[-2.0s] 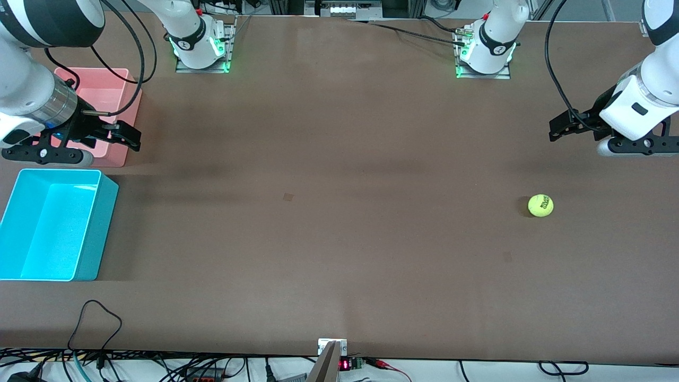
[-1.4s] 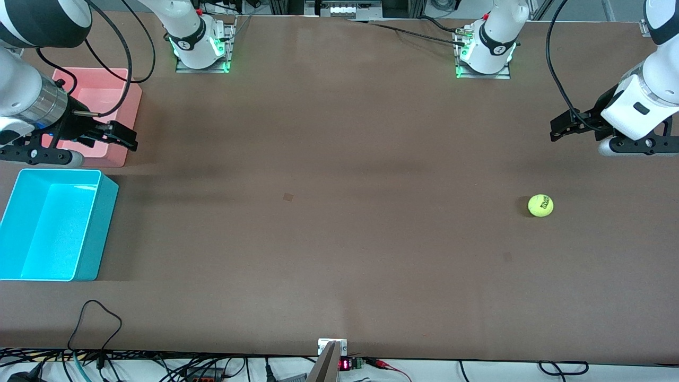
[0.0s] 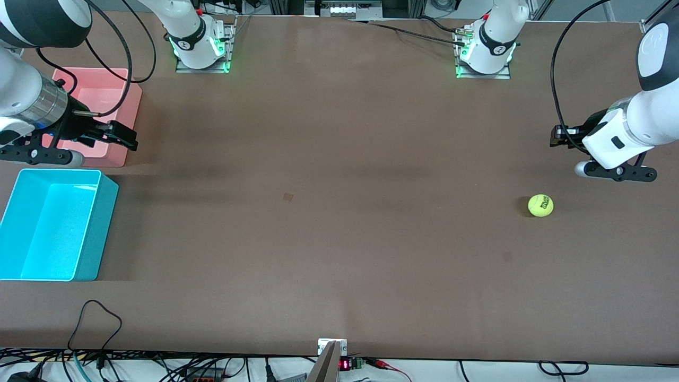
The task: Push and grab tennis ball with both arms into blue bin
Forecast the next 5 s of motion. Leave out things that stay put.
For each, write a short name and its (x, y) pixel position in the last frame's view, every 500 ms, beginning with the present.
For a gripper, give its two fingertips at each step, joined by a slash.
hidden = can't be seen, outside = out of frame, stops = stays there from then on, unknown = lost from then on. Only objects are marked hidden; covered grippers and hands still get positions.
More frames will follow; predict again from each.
yellow tennis ball: (541, 206) (541, 206) (541, 206) (541, 206) (541, 206) (540, 206) (536, 206) (485, 201) (436, 194) (397, 185) (372, 174)
robot's left gripper: (551, 142)/(570, 144) (569, 136)/(569, 136) (589, 164)/(589, 164) (600, 197)/(600, 198) (590, 204)/(590, 204) (583, 203)/(583, 203) (548, 206)/(548, 207) (513, 203)/(513, 203) (530, 199)/(530, 200) (550, 188)/(550, 188) (556, 175)/(556, 176)

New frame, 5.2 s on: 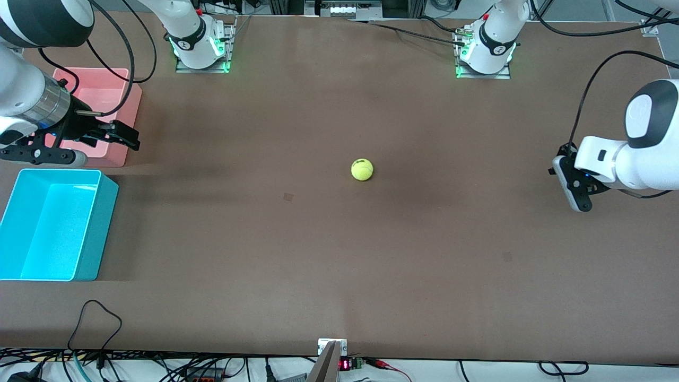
yellow tennis ball: (362, 170) (354, 164) (351, 160) stops
robot's left gripper: (552, 169)/(552, 170) (547, 155)/(554, 164) (549, 147)/(576, 169) (554, 148)/(592, 161) (569, 165)/(609, 166) (569, 151)/(608, 152) stops
robot's right gripper: (97, 144)/(136, 147) (99, 144)/(137, 147) (103, 146)/(142, 148) (107, 146)/(146, 148) (107, 146)/(146, 148) (151, 141)/(190, 136) (191, 138)/(228, 128) (234, 133)/(267, 118) (304, 143)/(329, 122) (326, 161)/(347, 140) (336, 170)/(355, 150)

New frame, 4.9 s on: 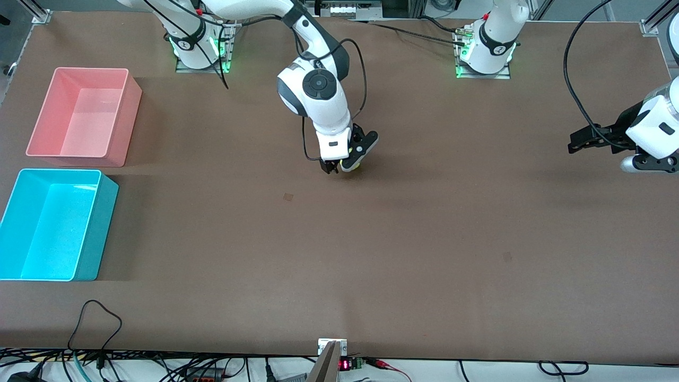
yellow tennis ball: (350, 159) (350, 159) (350, 159) (350, 159) (350, 159) (350, 159) (350, 160) (322, 166) (263, 178) (203, 191) (119, 189)
robot's right gripper: (335, 170)/(355, 149) (336, 171)/(355, 151) (341, 171)/(358, 151) (341, 172)/(357, 152) (338, 171)/(354, 151) (337, 171)/(353, 151) (339, 169)/(350, 155) (338, 170)/(349, 157) (292, 183)/(309, 170) (196, 197)/(219, 189) (107, 198)/(131, 195)

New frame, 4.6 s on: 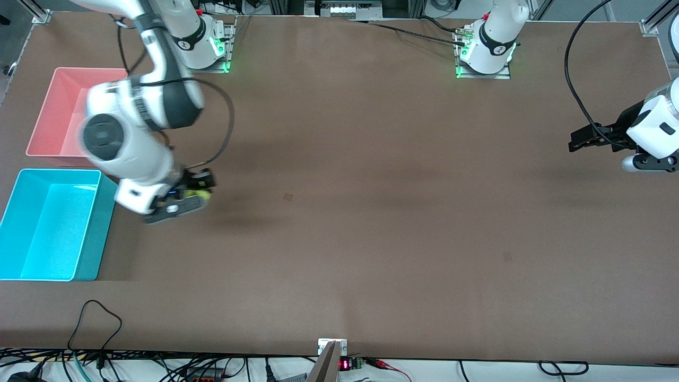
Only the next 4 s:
yellow tennis ball: (196, 192) (110, 189) (72, 188) stops
robot's right gripper: (186, 197)/(209, 190) (98, 196)/(122, 194) (41, 182)/(67, 183) (46, 188)/(70, 188) (53, 186)/(75, 186) (60, 188)/(82, 188) (56, 188)/(86, 189) (49, 194)/(81, 194) (12, 192)/(51, 191)

